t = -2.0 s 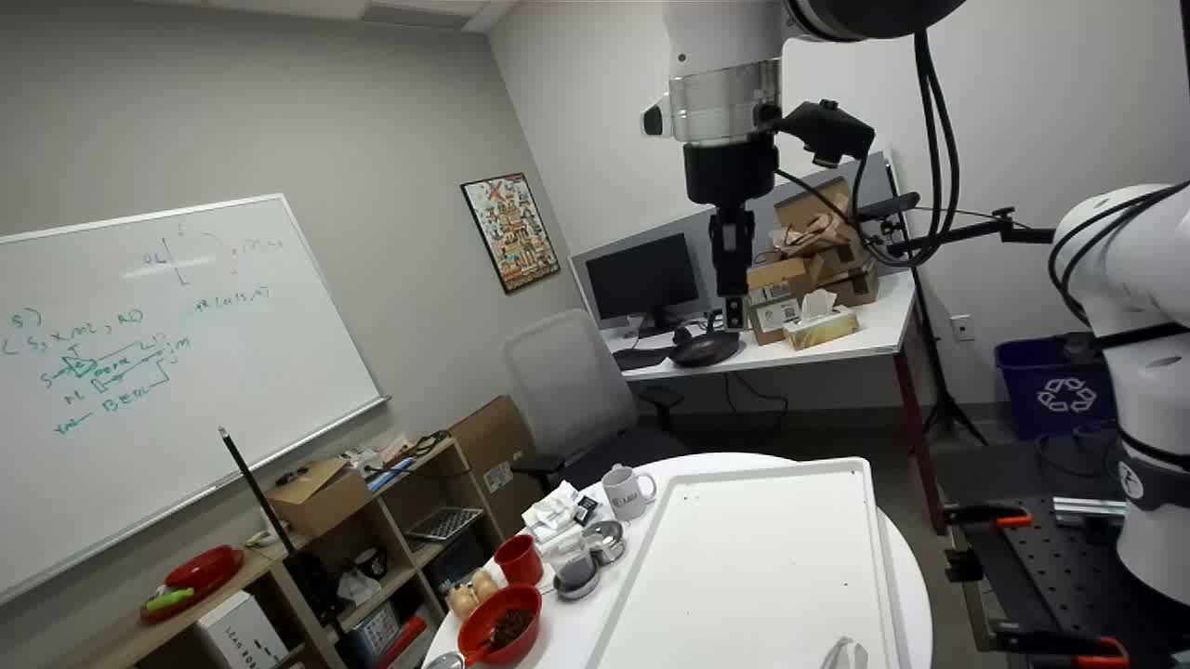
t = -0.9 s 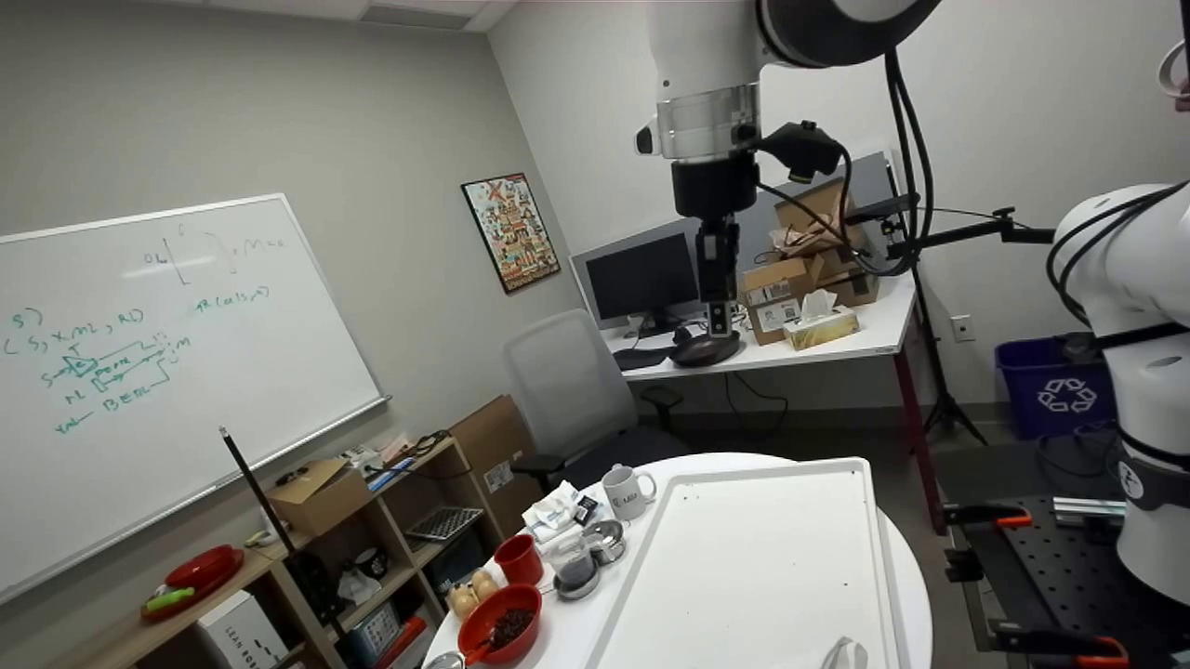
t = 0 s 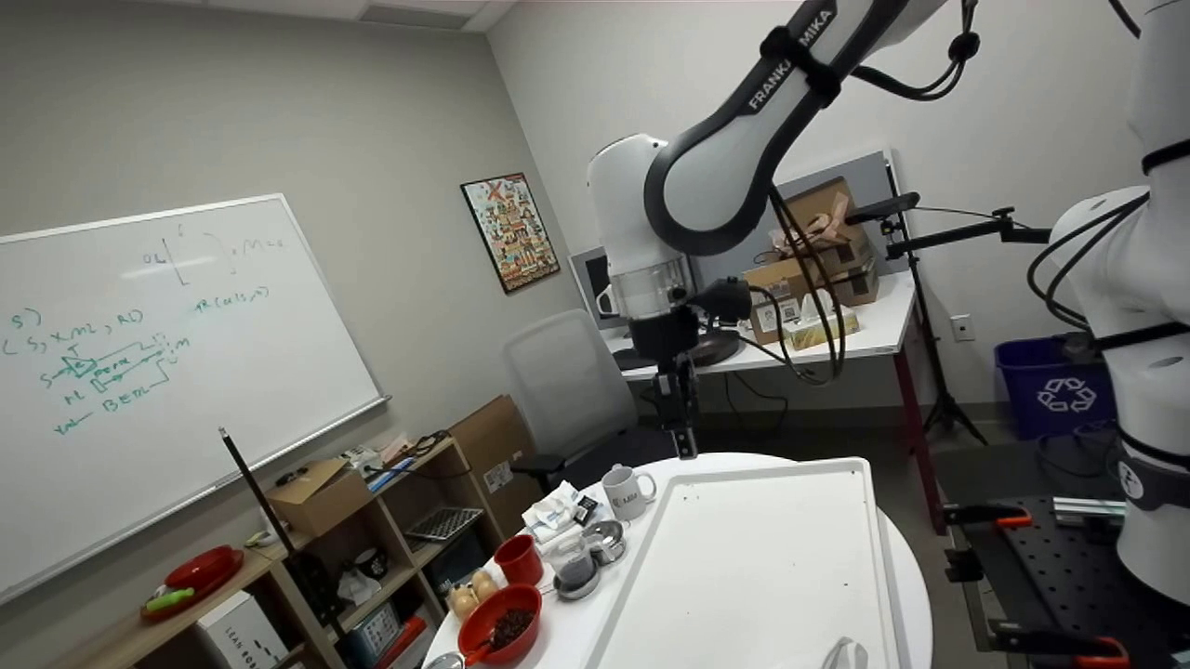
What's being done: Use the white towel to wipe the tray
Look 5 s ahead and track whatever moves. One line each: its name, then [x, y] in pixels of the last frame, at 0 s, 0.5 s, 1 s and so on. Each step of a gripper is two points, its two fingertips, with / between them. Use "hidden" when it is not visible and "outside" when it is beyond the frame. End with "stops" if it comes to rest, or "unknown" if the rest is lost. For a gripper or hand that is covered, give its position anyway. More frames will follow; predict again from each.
gripper: [693, 424]/[687, 456] [680, 485]/[669, 525] [683, 523]/[663, 564] [717, 556]/[698, 601] [716, 559]/[698, 605] [717, 555]/[700, 602] [736, 580]/[723, 630] [767, 616]/outside [766, 648]/outside [765, 651]/outside [762, 645]/outside

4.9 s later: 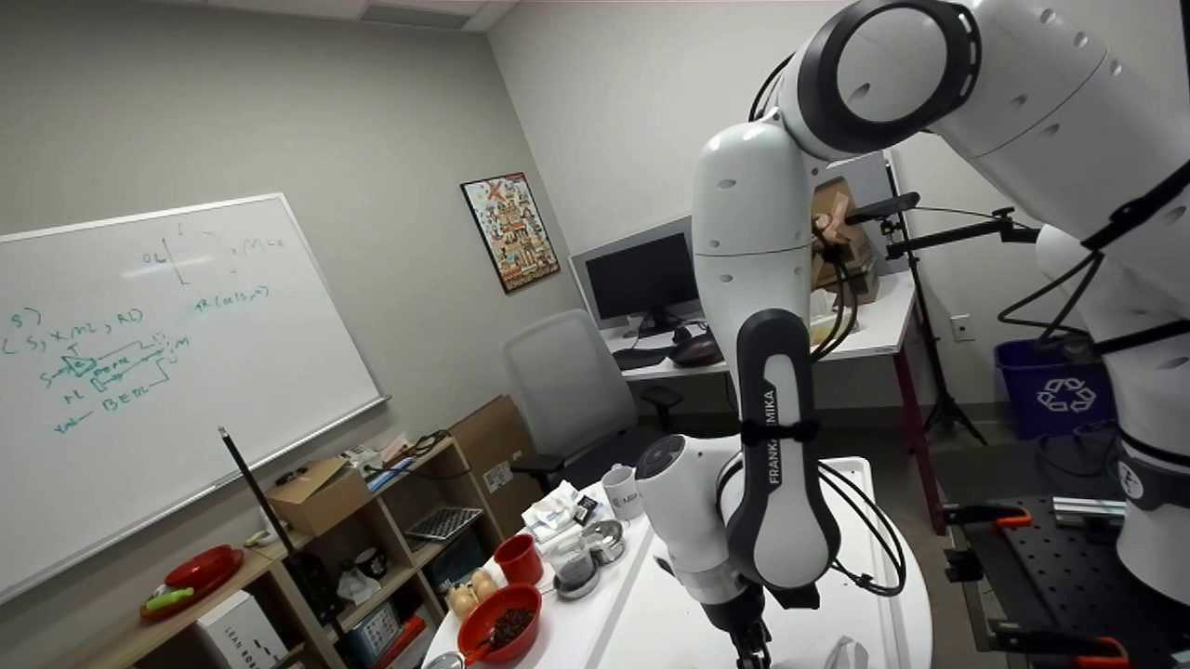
white towel with red stripes: [822, 662] [822, 662] [819, 662] [797, 661] [736, 633] [702, 564] [684, 505] [677, 468] [677, 459] [673, 451] [672, 449]
gripper: [762, 643]/outside [767, 662]/outside outside outside [731, 617]/[731, 622] [694, 530]/[693, 534] [685, 480]/[682, 483] [679, 441]/[676, 442] [675, 439]/[671, 440] [673, 435]/[668, 436] [667, 423]/[663, 423]

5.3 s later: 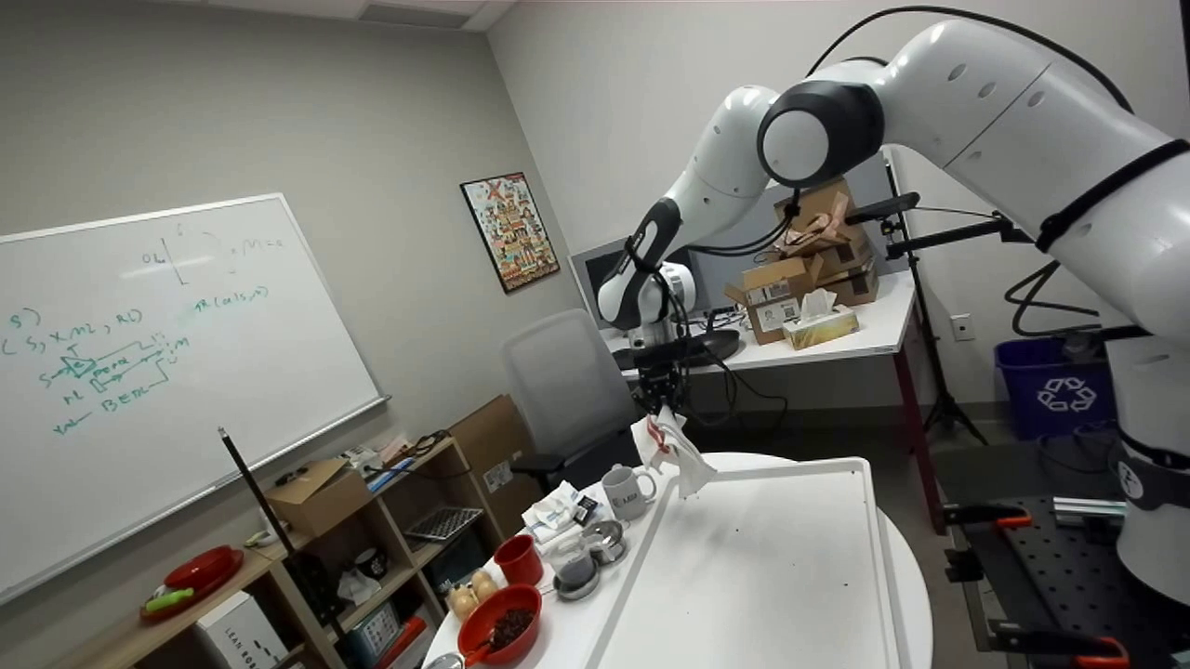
white towel with red stripes: [673, 450] [676, 457] [682, 469] [688, 482] [694, 493] [699, 487] [694, 489] stops
gripper: [672, 431]/[668, 432] [680, 438]/[676, 439] [689, 443]/[685, 444] [696, 461]/[692, 462] [702, 473]/[699, 474] [717, 463]/[713, 465] [697, 464]/[694, 465] [683, 470]/[680, 471] [687, 477]/[684, 479] [693, 486]/[689, 488] [693, 490]/[689, 492]

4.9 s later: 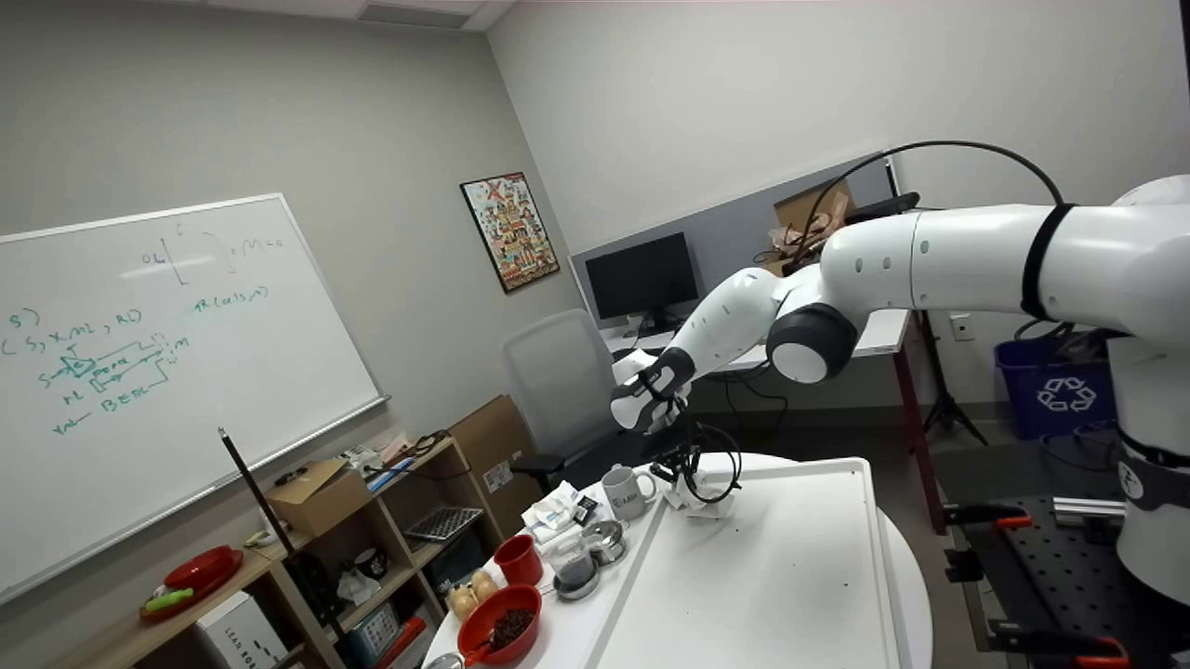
white towel with red stripes: [699, 496] [687, 503] [675, 518] [669, 532] [676, 552] [694, 580] [710, 603] [720, 615] [731, 627] [693, 564] [674, 486]
gripper: [694, 489]/[690, 491] [679, 498]/[676, 500] [655, 516]/[652, 518] [654, 531]/[651, 533] [664, 549]/[662, 552] [681, 577]/[680, 581] [727, 611]/[727, 616] [748, 628]/[750, 634] [733, 624]/[735, 630] [687, 543]/[687, 548] [670, 458]/[668, 462]

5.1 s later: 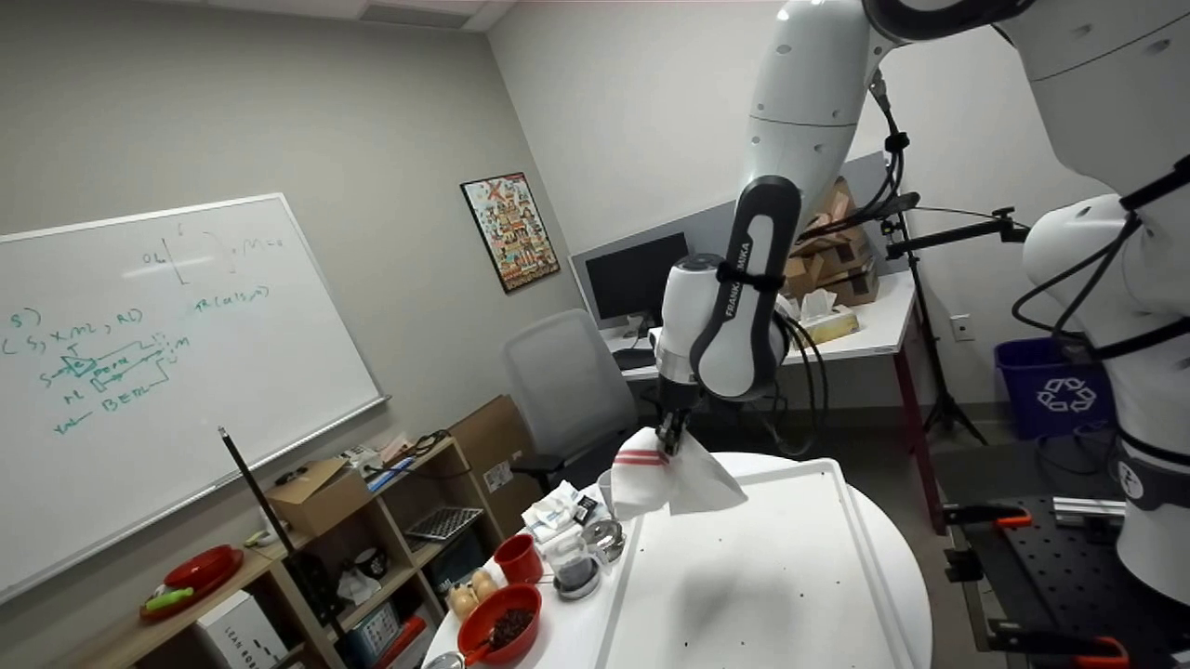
white towel with red stripes: [671, 476] [675, 459] [679, 448] [685, 474] [694, 502] [695, 509] [692, 507] [688, 508] [684, 510] [681, 516] [683, 525]
gripper: [669, 450]/[667, 453] [672, 406]/[669, 408] [685, 424]/[682, 426] [691, 449]/[688, 451] [695, 478]/[692, 480] [696, 491]/[693, 494] [690, 486]/[687, 488] [687, 493]/[684, 496] [681, 500]/[678, 503] [677, 509]/[675, 511] [673, 524]/[671, 527]

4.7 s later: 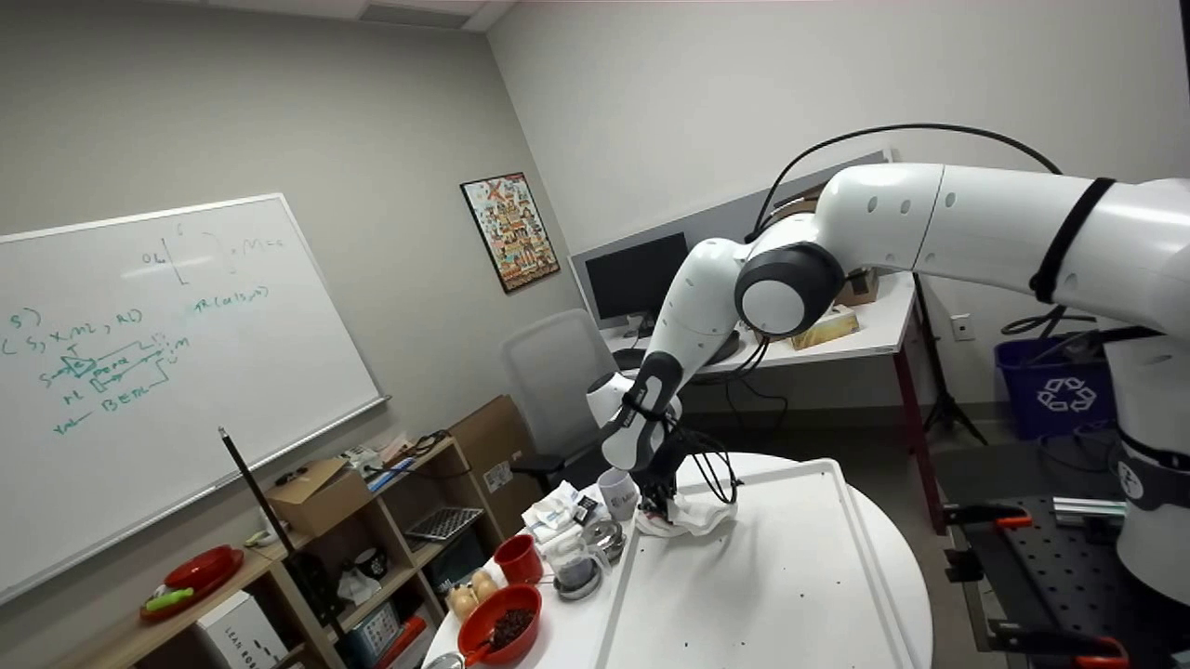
white towel with red stripes: [681, 518] [684, 528] [691, 549] [705, 576] [723, 609] [739, 630] [758, 642] [783, 652] [818, 660] [846, 661] [848, 662]
gripper: [675, 515]/[673, 518] [673, 527]/[673, 531] [682, 550]/[682, 554] [701, 578]/[702, 582] [718, 600]/[720, 604] [734, 627]/[738, 632] [755, 650]/[759, 655] outside outside outside outside

